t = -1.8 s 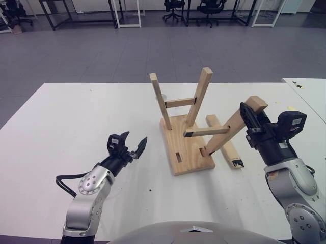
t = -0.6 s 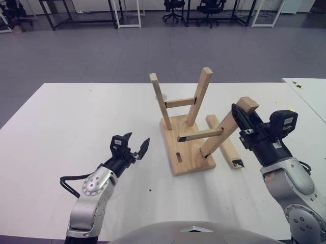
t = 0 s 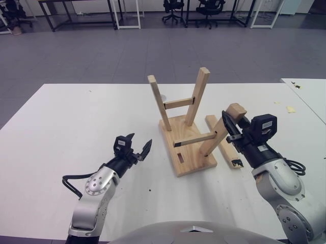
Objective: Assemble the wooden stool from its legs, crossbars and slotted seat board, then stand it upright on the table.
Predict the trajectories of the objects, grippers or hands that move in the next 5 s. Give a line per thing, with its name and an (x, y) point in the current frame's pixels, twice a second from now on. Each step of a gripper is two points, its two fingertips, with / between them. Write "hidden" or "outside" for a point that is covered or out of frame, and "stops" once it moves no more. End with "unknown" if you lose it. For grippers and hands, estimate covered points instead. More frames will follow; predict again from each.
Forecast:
wooden stool seat with attached legs: (185, 131) (183, 128) (183, 128) (183, 128) (174, 132) (164, 136) (177, 136) (183, 135) stops
wooden leg with crossbar: (218, 131) (218, 126) (218, 126) (218, 126) (210, 126) (200, 130) (210, 141) (216, 145) stops
slotted wooden leg: (224, 141) (224, 141) (224, 141) (224, 141) (215, 149) (216, 148) (224, 120) (242, 73) (221, 30) (203, 8) (175, 32)
left gripper: (134, 133)/(152, 139) (134, 132)/(152, 137) (136, 128)/(154, 133) (138, 124)/(155, 128) (138, 122)/(155, 127) (122, 141)/(139, 146) (138, 124)/(153, 129) (98, 84)/(117, 87) (119, 32)/(138, 33) (140, 15)/(158, 5) (139, 8)/(158, 1)
right gripper: (223, 111)/(237, 112) (224, 105)/(237, 106) (222, 120)/(235, 119) (219, 135)/(233, 132) (211, 154)/(221, 147) (213, 154)/(223, 146) (221, 128)/(232, 121) (237, 86)/(251, 80) (210, 39)/(226, 34) (192, 17)/(209, 9) (176, 53)/(191, 36)

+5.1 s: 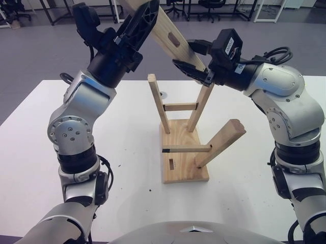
wooden stool seat with attached legs: (183, 136) (183, 136) (183, 136) (183, 136) (175, 128) (171, 126) (173, 125) (172, 123) (178, 121) (181, 119) (181, 120)
wooden leg with crossbar: (215, 144) (215, 144) (215, 144) (215, 144) (202, 133) (194, 133) (196, 131) (195, 128) (200, 125) (203, 123) (204, 123)
slotted wooden leg: (170, 37) (163, 41) (141, 99) (138, 142) (134, 134) (136, 130) (144, 127) (145, 125) (152, 120) (157, 119) (158, 120)
left gripper: (139, 7)/(157, 0) (134, 5)/(145, 0) (122, 74)/(133, 71) (115, 120)/(124, 117) (114, 114)/(122, 111) (120, 112)/(130, 107) (131, 108)/(142, 105) (131, 102)/(143, 99) (131, 83)/(147, 83) (133, 69)/(151, 74) (137, 63)/(157, 76)
right gripper: (172, 60)/(187, 41) (172, 69)/(186, 45) (238, 98)/(254, 79) (215, 189)/(219, 169) (188, 170)/(197, 155) (180, 167)/(190, 151) (194, 139)/(207, 125) (221, 66)/(241, 57) (189, 92)/(205, 76) (179, 100)/(194, 83) (202, 82)/(219, 74)

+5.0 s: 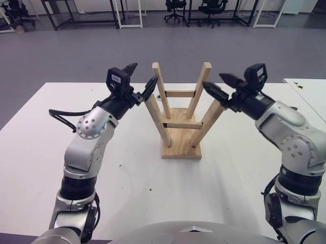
wooden stool seat with attached legs: (181, 120) (166, 120) (163, 118) (171, 117) (171, 119) (172, 121) (174, 141) (175, 141) (175, 139) (176, 127) (167, 131)
wooden leg with crossbar: (204, 123) (164, 129) (152, 127) (152, 120) (145, 115) (139, 103) (148, 115) (150, 114) (147, 113) (144, 102) (140, 122)
slotted wooden leg: (158, 120) (131, 108) (129, 103) (142, 95) (147, 96) (149, 103) (152, 137) (153, 136) (149, 138) (142, 142) (131, 164)
left gripper: (137, 63)/(157, 76) (95, 125)/(112, 130) (118, 137)/(132, 142) (124, 130)/(137, 136) (118, 135)/(132, 141) (117, 137)/(131, 144) (114, 136)/(127, 148) (132, 145)/(143, 165) (135, 145)/(143, 155) (130, 119)/(134, 122) (127, 114)/(131, 112)
right gripper: (202, 82)/(219, 74) (174, 133)/(181, 108) (233, 99)/(250, 95) (202, 132)/(212, 123) (205, 142)/(216, 129) (214, 142)/(226, 127) (220, 158)/(228, 139) (206, 168)/(214, 147) (209, 156)/(217, 145) (227, 125)/(232, 122) (219, 120)/(224, 123)

